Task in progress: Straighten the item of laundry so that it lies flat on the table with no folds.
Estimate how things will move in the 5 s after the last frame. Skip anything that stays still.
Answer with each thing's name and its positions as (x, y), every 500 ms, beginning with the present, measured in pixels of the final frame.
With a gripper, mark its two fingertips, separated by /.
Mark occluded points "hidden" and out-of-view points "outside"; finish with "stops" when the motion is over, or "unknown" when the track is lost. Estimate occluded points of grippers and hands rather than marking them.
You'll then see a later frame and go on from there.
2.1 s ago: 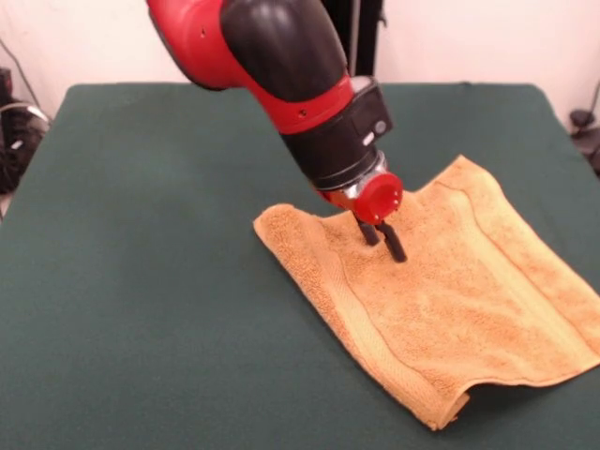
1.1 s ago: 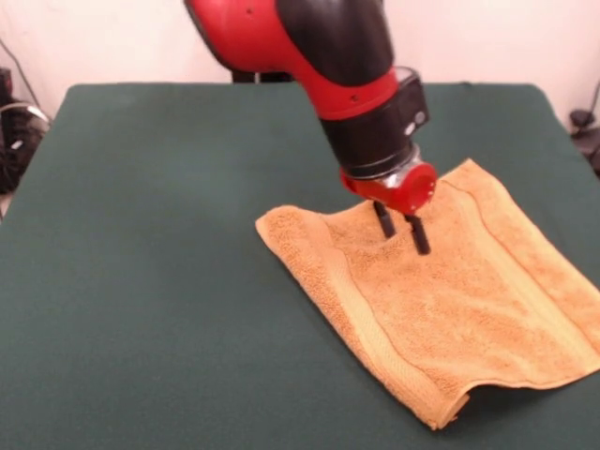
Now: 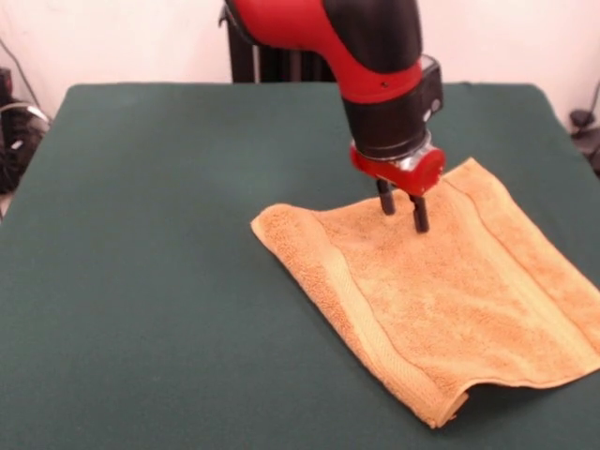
orange towel: (442, 289) (442, 289) (440, 285) (440, 285) (440, 285) (440, 285) (440, 285) (440, 285) (442, 284) (450, 275) (458, 261)
gripper: (419, 229)/(395, 216) (417, 231)/(395, 218) (411, 219)/(391, 205) (432, 161)/(411, 148) (432, 155)/(409, 142) (418, 158)/(392, 147) (411, 180)/(383, 170) (365, 265)/(342, 249) (378, 328)/(355, 309) (409, 309)/(385, 291) (439, 247)/(416, 229)

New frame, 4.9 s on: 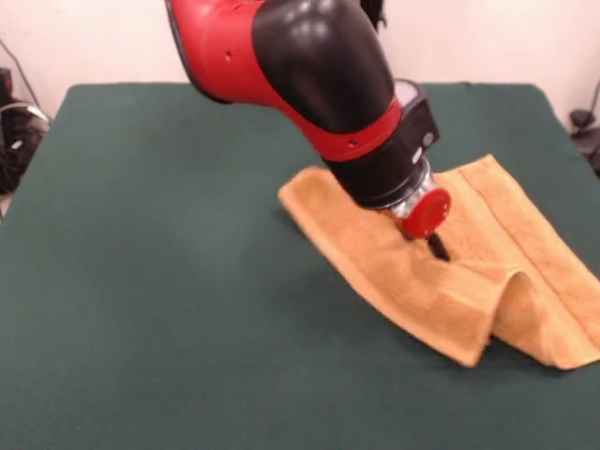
orange towel: (457, 262) (458, 262) (443, 271) (385, 324) (257, 348) (208, 354) (203, 354) (203, 354) (209, 355) (220, 354) (237, 350)
gripper: (438, 264)/(413, 246) (421, 268)/(398, 249) (405, 288)/(382, 266) (310, 351)/(286, 325) (154, 384)/(134, 357) (85, 375)/(76, 349) (80, 354)/(79, 331) (83, 354)/(82, 333) (88, 361)/(87, 342) (112, 374)/(109, 355) (164, 374)/(156, 355)

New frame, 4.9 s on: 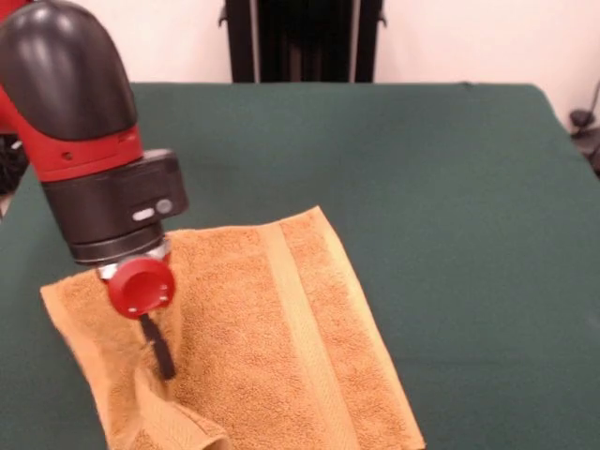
orange towel: (235, 351) (249, 349) (245, 349) stops
gripper: (164, 374)/(156, 355) (206, 364)/(189, 345) (193, 340)/(160, 318) (19, 288)/outside outside outside (33, 244)/(32, 227) (122, 258)/(112, 242) (173, 263)/(160, 247) (220, 281)/(206, 265) (249, 295)/(238, 280)

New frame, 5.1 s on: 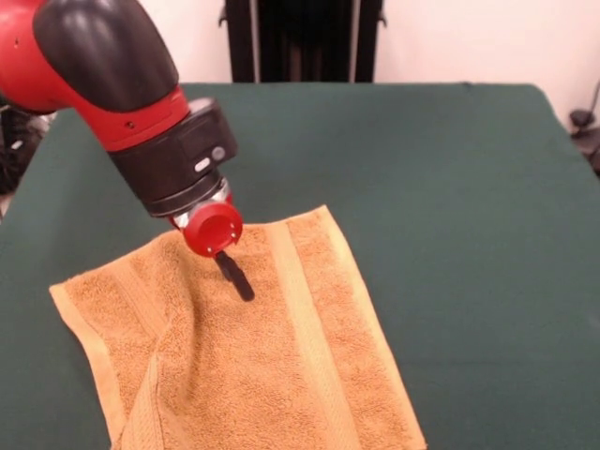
orange towel: (244, 349) (244, 349) (245, 349) (245, 349) (245, 348) (242, 346) (231, 337) stops
gripper: (249, 295)/(238, 280) (250, 296)/(239, 281) (262, 285)/(252, 269) (319, 246)/(303, 231) (324, 247)/(304, 230) (321, 249)/(300, 231) (282, 227)/(269, 208) (260, 215)/(247, 196) (208, 183)/(194, 165) (81, 169)/(69, 150) outside

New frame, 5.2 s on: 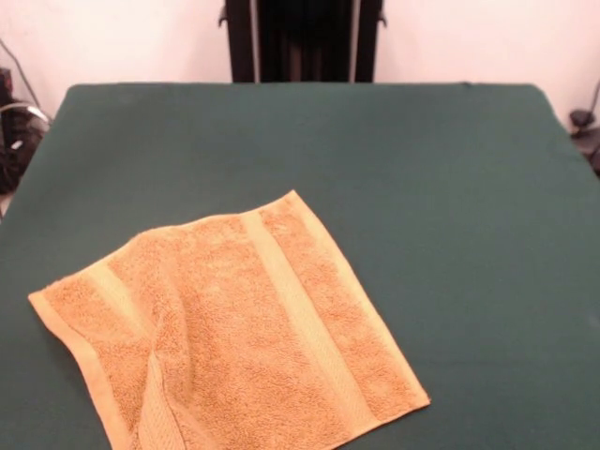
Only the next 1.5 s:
gripper: outside outside (44, 333)/(31, 314) (101, 314)/(79, 294)

